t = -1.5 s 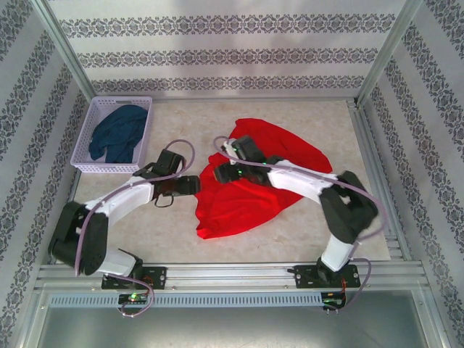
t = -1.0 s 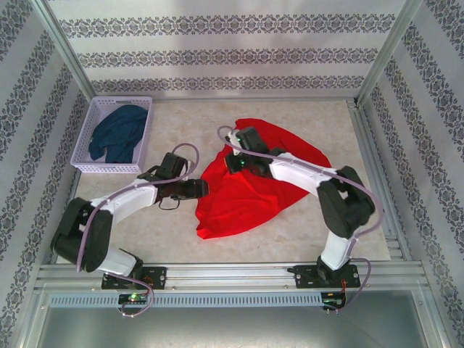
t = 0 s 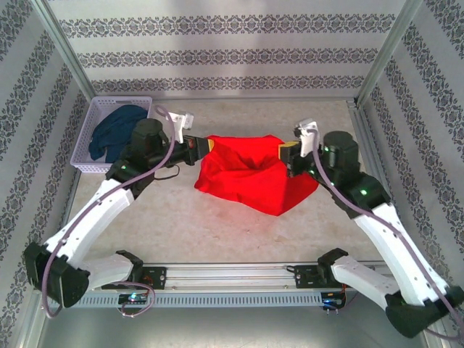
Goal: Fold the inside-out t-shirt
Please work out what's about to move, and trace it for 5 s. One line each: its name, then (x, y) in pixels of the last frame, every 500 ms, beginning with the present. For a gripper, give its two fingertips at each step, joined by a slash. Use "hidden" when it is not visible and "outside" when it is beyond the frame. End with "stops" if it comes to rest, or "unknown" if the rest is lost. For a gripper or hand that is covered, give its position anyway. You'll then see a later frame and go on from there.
red t-shirt: (256, 173) (255, 180) (253, 188) (252, 196) (252, 194) (252, 193) stops
robot's left gripper: (213, 143)/(213, 143) (214, 186)/(214, 186) (208, 181)/(222, 188) (232, 186)/(242, 197) (244, 183)/(245, 183) (236, 184)/(236, 184) (211, 172)/(221, 172) (226, 188)/(237, 190) (247, 183)/(247, 183) (238, 173)/(238, 173) (234, 177)/(234, 177)
robot's right gripper: (280, 147)/(280, 147) (274, 191)/(274, 191) (267, 185)/(268, 185) (269, 182)/(269, 182) (265, 188)/(279, 185) (256, 199)/(264, 196) (253, 184)/(253, 184) (248, 180)/(249, 180) (255, 177)/(255, 177) (261, 175)/(261, 175) (268, 177)/(277, 175)

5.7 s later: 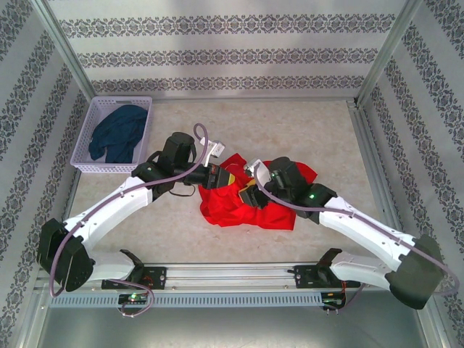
robot's left gripper: (233, 179)/(234, 179) (233, 179)/(233, 179) (232, 179)/(233, 179) (223, 174)/(223, 174) (203, 170)/(216, 172) (228, 180)/(237, 182) (242, 171)/(242, 171) (219, 159)/(219, 159) (215, 163)/(215, 163) (210, 163)/(210, 163) (201, 161)/(206, 161)
robot's right gripper: (240, 193)/(246, 188) (243, 185)/(248, 181) (240, 186)/(242, 183) (243, 184)/(244, 183) (238, 172)/(238, 172) (242, 166)/(242, 166) (252, 164)/(252, 164) (267, 152)/(267, 152) (227, 198)/(234, 189) (228, 181)/(228, 180) (234, 170)/(234, 169)

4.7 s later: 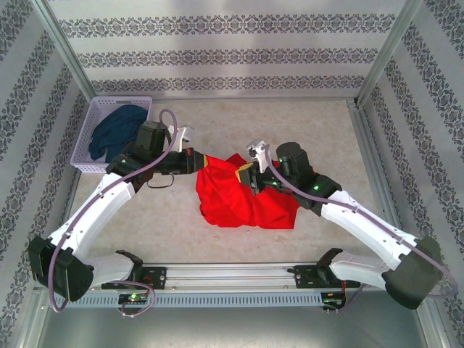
robot's left gripper: (207, 162)/(207, 162) (202, 167)/(210, 167) (200, 172)/(211, 174) (212, 170)/(212, 170) (205, 164)/(205, 164) (208, 164)/(208, 164) (208, 165)/(208, 165) (202, 167)/(202, 167) (195, 168)/(206, 169) (202, 174)/(223, 183) (210, 170)/(234, 184)
robot's right gripper: (236, 173)/(237, 172) (230, 168)/(231, 168) (229, 164)/(230, 164) (246, 160)/(246, 160) (260, 159)/(260, 159) (241, 181)/(251, 172) (227, 167)/(232, 164) (241, 151)/(241, 151) (235, 156)/(235, 156) stops

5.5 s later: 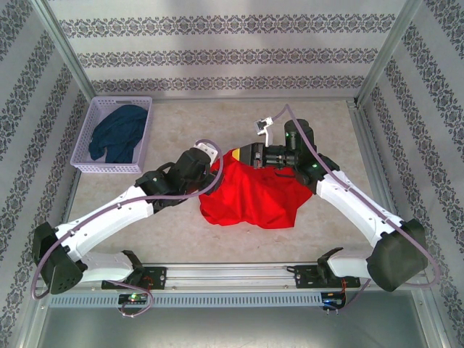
robot's left gripper: (204, 167)/(219, 174) (201, 169)/(204, 171) (196, 172)/(197, 172) (199, 176)/(200, 176) (209, 183)/(210, 183) (213, 181)/(214, 182) (205, 180)/(214, 182) (218, 189)/(235, 197) (222, 183)/(234, 187) (218, 182)/(228, 186) (220, 183)/(227, 185)
robot's right gripper: (234, 154)/(234, 154) (235, 156)/(236, 156) (245, 163)/(246, 163) (256, 162)/(256, 161) (259, 168)/(260, 168) (260, 164)/(260, 164) (251, 163)/(252, 163) (247, 159)/(248, 159) stops

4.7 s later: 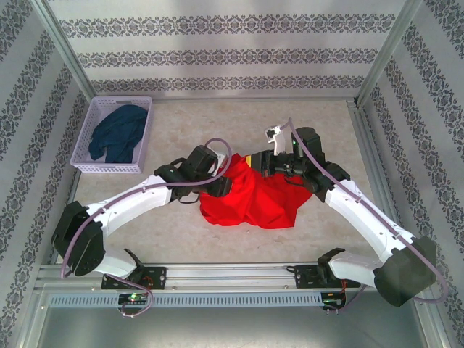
red t-shirt: (255, 191) (255, 191) (254, 191) (246, 191) (243, 186) (239, 182) (234, 183) (231, 189) (231, 190) (229, 190) (224, 189)
robot's left gripper: (217, 181)/(228, 185) (221, 184)/(225, 185) (218, 186)/(218, 186) (172, 170)/(172, 170) (167, 164)/(167, 164) (160, 137)/(161, 137) (160, 143)/(160, 143) (154, 158)/(154, 158) (155, 159)/(155, 159) (154, 159)/(154, 159) (138, 154)/(138, 154)
robot's right gripper: (248, 159)/(248, 159) (248, 159)/(248, 159) (238, 160)/(241, 159) (269, 160)/(283, 160) (257, 178)/(267, 179) (258, 165)/(259, 165) (253, 181)/(258, 180) (263, 180)/(276, 180) (272, 192)/(282, 193) (277, 188)/(278, 188) (288, 194)/(288, 194)

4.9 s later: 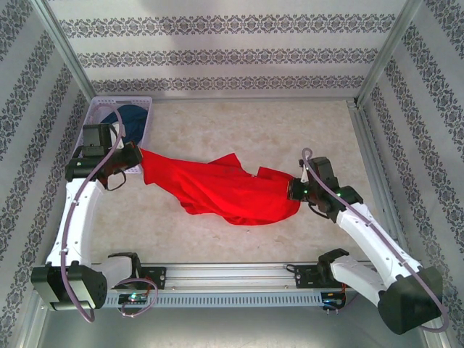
red t-shirt: (224, 189) (225, 189) (220, 166) (215, 143) (226, 125) (230, 114) (216, 133) (231, 149) (227, 163) stops
robot's left gripper: (138, 154)/(138, 154) (140, 152)/(140, 152) (87, 70)/(87, 70) (19, 69)/(19, 69) (81, 49)/(81, 49) (64, 51)/(65, 51) (51, 56)/(51, 56) (125, 46)/(125, 46) (145, 85)/(163, 79) (180, 162)/(199, 158) (216, 188)/(233, 189)
robot's right gripper: (291, 187)/(291, 187) (282, 182)/(282, 182) (355, 91)/(356, 91) (419, 108)/(420, 108) (375, 80)/(376, 80) (379, 88)/(380, 88) (394, 99)/(395, 99) (348, 57)/(348, 57) (308, 96)/(321, 98) (283, 207)/(297, 207) (294, 208)/(295, 208)

